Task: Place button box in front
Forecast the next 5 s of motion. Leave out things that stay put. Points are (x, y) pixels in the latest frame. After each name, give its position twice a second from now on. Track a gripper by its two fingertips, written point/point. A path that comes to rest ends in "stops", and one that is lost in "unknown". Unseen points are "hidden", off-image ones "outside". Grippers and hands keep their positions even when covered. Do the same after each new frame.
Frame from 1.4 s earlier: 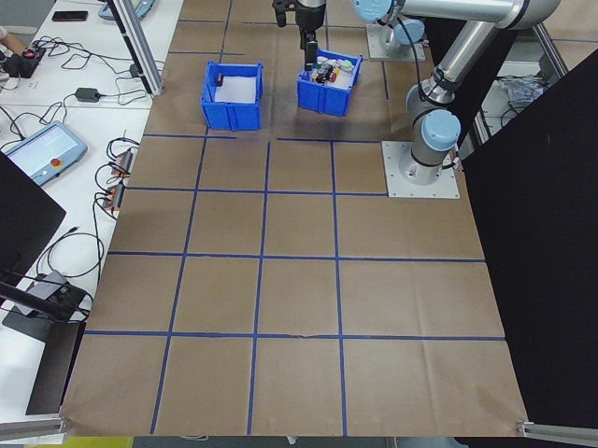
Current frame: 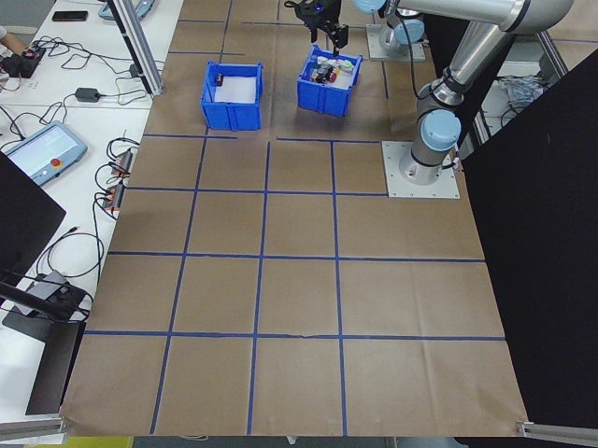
blue bin full of buttons: (329, 81) (329, 81) (329, 81) (329, 81) (329, 81) (329, 81) (328, 81) (327, 81) (318, 84) (309, 87) (281, 83)
nearly empty blue bin: (232, 95) (232, 95) (232, 95) (232, 95) (232, 95) (232, 95) (232, 94) (232, 90) (223, 53) (214, 15) hidden
left gripper: outside outside (231, 32)/(256, 35) (236, 47)/(261, 50) (243, 70)/(268, 72) (250, 90)/(273, 91) (251, 86)/(266, 87) (253, 82)/(259, 83) outside outside outside
right gripper: (314, 44)/(335, 55) (327, 53)/(350, 62) (341, 62)/(365, 69) (345, 68)/(370, 73) (345, 71)/(369, 76) (345, 75)/(367, 78) (346, 77)/(360, 79) (346, 78)/(352, 79) (340, 80)/(345, 81) (333, 81)/(338, 82) (306, 77)/(311, 77)

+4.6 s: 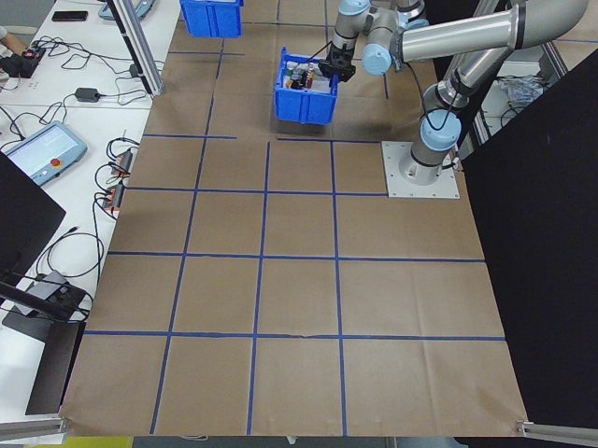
blue bin full of buttons: (306, 88) (273, 82) (240, 76) (227, 76) (223, 79) stops
nearly empty blue bin: (212, 7) hidden hidden hidden hidden (299, 8) (305, 24) (308, 44) (310, 65) (313, 72) (316, 76)
left gripper: outside outside outside outside outside outside (329, 21)/(335, 21) (330, 35)/(336, 35) (332, 57)/(337, 57) (330, 60)/(340, 61) (328, 61)/(344, 63)
right gripper: (332, 81)/(336, 82) (298, 75)/(303, 76) (265, 69)/(269, 70) (250, 68)/(256, 69) (243, 69)/(253, 69) (237, 65)/(251, 68) (232, 54)/(254, 61) (251, 55)/(267, 63) (281, 61)/(284, 70) (290, 62)/(291, 71) (296, 62)/(297, 70)

